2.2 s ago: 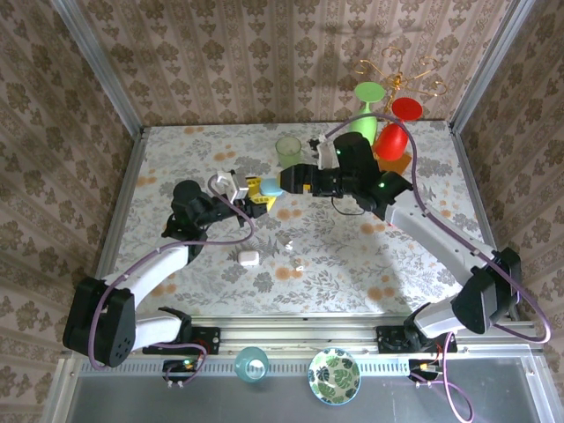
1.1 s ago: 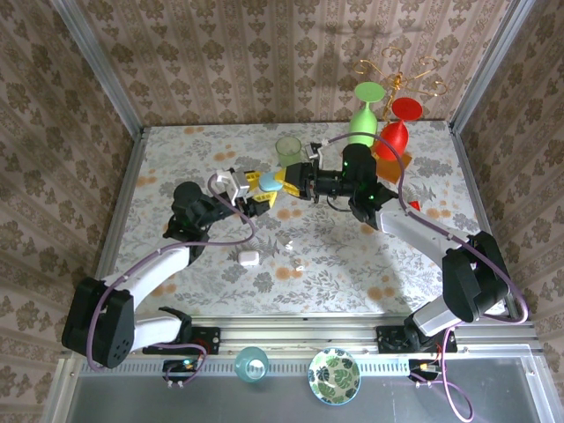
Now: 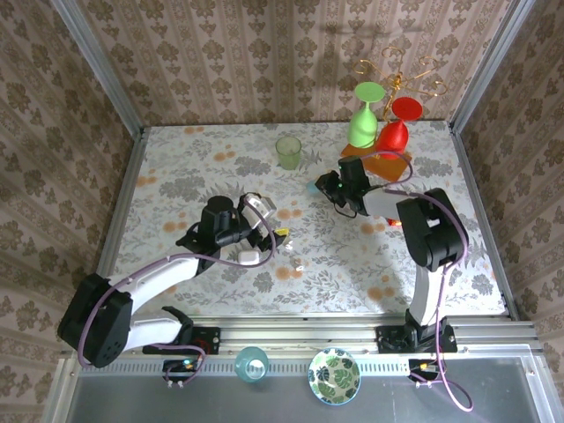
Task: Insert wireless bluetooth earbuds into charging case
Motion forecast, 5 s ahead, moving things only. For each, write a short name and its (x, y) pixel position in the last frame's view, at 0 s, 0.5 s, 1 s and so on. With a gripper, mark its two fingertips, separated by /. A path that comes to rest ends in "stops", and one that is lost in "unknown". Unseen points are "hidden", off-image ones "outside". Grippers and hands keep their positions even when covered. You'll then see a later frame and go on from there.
white charging case: (248, 258) (248, 258) (248, 258) (248, 258) (248, 259) (256, 248) (267, 233) (278, 219) stops
robot's left gripper: (269, 202)/(287, 228) (247, 204)/(273, 222) (209, 227)/(235, 218) (203, 238)/(226, 223) (203, 241)/(225, 226) (204, 241)/(226, 226) (213, 232)/(234, 220) (258, 215)/(270, 220) (279, 207)/(282, 214) (282, 209)/(283, 212) (279, 216)/(280, 221)
robot's right gripper: (319, 183)/(322, 186) (319, 180)/(334, 191) (290, 227)/(305, 212) (261, 271)/(260, 247) (256, 269)/(256, 248) (249, 265)/(249, 250) (260, 260)/(260, 248) (276, 223)/(278, 209) (284, 217)/(287, 203) (282, 219)/(287, 195) (290, 231)/(298, 193)

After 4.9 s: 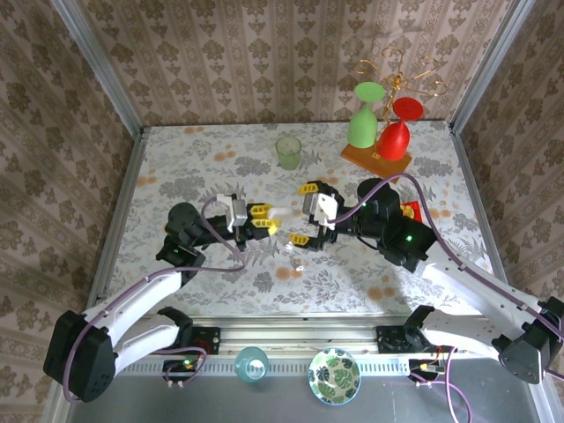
white charging case: (279, 213) (279, 222) (282, 220) (280, 219) (280, 221) (267, 218) (257, 216) (256, 219) stops
robot's left gripper: (279, 215)/(280, 220) (281, 222)/(282, 227) (280, 221)/(281, 226) (279, 220)/(280, 225) (277, 224)/(278, 228) (258, 218)/(260, 222) (255, 219)/(257, 224) (252, 224)/(254, 228) stops
robot's right gripper: (290, 232)/(297, 194) (285, 218)/(297, 183) (285, 225)/(294, 189) (287, 215)/(301, 183) (294, 210)/(312, 178) (308, 202)/(331, 191) (290, 234)/(307, 228) (272, 236)/(287, 229) (279, 246)/(291, 241) stops

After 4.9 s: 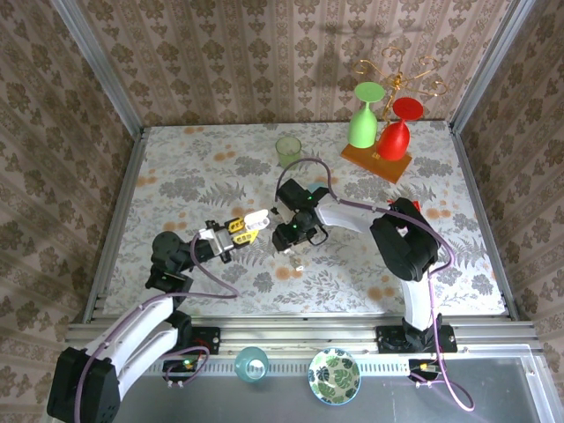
white charging case: (256, 221) (256, 221) (255, 224) (254, 227) (255, 228) (255, 228) (255, 227) (257, 223) (257, 217) (257, 212) (256, 208)
robot's left gripper: (254, 224)/(256, 228) (255, 224)/(257, 229) (253, 227)/(255, 232) (252, 230)/(254, 235) (252, 231)/(254, 236) (252, 230)/(254, 235) (252, 231)/(254, 235) (256, 228)/(258, 232) (256, 221)/(258, 225) (257, 213)/(259, 216) (258, 212)/(260, 215)
robot's right gripper: (279, 246)/(291, 240) (282, 258)/(293, 253) (279, 241)/(290, 235) (280, 248)/(289, 243) (282, 250)/(290, 246) (283, 250)/(289, 246) (290, 237)/(296, 234) (289, 202)/(295, 199) (273, 195)/(278, 190) (263, 196)/(268, 191) (260, 200)/(265, 195)

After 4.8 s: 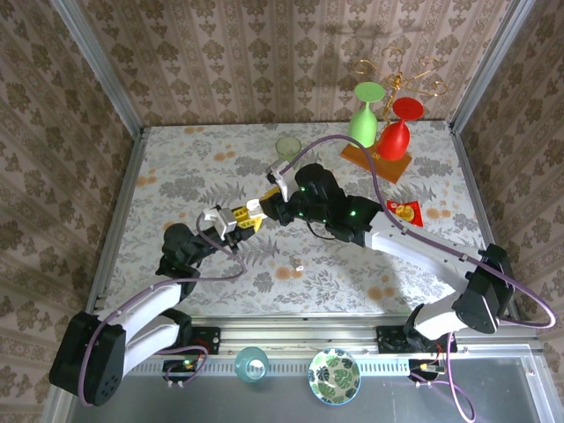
robot's right gripper: (261, 199)/(265, 195) (260, 202)/(265, 198) (257, 204)/(269, 193) (268, 190)/(286, 177) (266, 201)/(284, 189) (272, 209)/(289, 198) (284, 213)/(302, 205) (299, 249)/(314, 246) (285, 278)/(297, 276) (292, 266)/(304, 264) (294, 256)/(306, 256)

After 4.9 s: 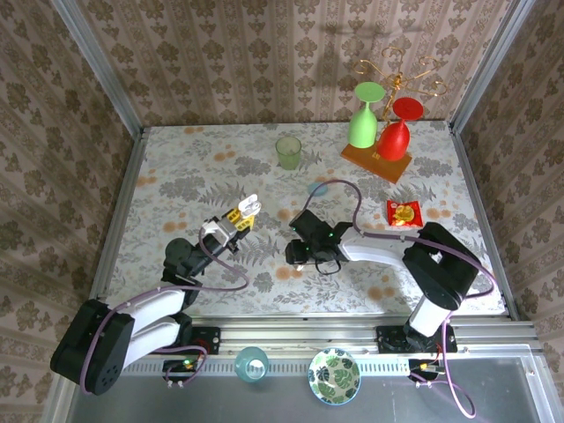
white charging case: (249, 206) (249, 207) (249, 207) (251, 209) (256, 216) (265, 226) stops
white earbud: (300, 268) (300, 268) (300, 268) (300, 268) hidden hidden hidden hidden hidden hidden (265, 231)
robot's left gripper: (249, 211)/(252, 214) (249, 211)/(252, 215) (249, 211)/(252, 215) (249, 212)/(252, 215) (258, 221)/(261, 225) (268, 232)/(270, 236) (270, 236)/(272, 240) (269, 235)/(271, 239) stops
robot's right gripper: (290, 256)/(302, 255) (297, 262)/(305, 264) (295, 264)/(301, 266) (295, 263)/(300, 265) (300, 242)/(304, 240) (281, 227)/(285, 223) (271, 225)/(274, 220) (266, 232)/(270, 227) (265, 232)/(269, 226) (260, 233)/(267, 224) (257, 236)/(269, 219)

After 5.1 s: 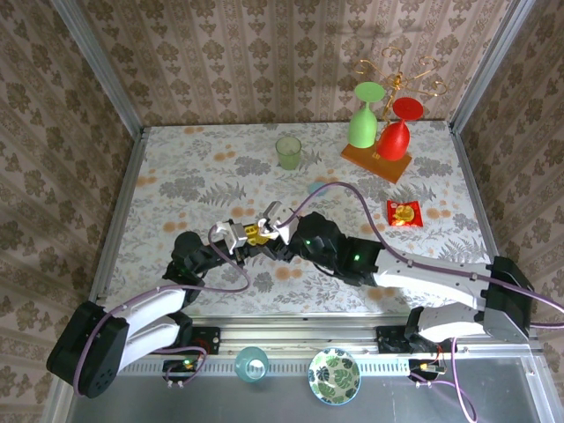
white charging case: (267, 227) (268, 226) (269, 228) (270, 230) (272, 232) (273, 236) (274, 239) (276, 243) (279, 247) (282, 252) hidden
robot's left gripper: (268, 232)/(270, 235) (268, 232)/(270, 236) (270, 234)/(271, 238) (270, 234)/(271, 238) (270, 234)/(271, 238) (272, 238)/(273, 243) (271, 239)/(273, 243) (276, 246)/(277, 251) (283, 255)/(283, 260) (283, 254)/(283, 258) (284, 242)/(284, 263)
robot's right gripper: (258, 235)/(271, 217) (272, 223)/(288, 206) (268, 233)/(284, 217) (277, 219)/(293, 207) (278, 219)/(294, 207) (276, 216)/(294, 208) (280, 226)/(297, 216) (291, 246)/(300, 223) (292, 264)/(293, 244) (287, 261)/(287, 251) (289, 254)/(289, 248)

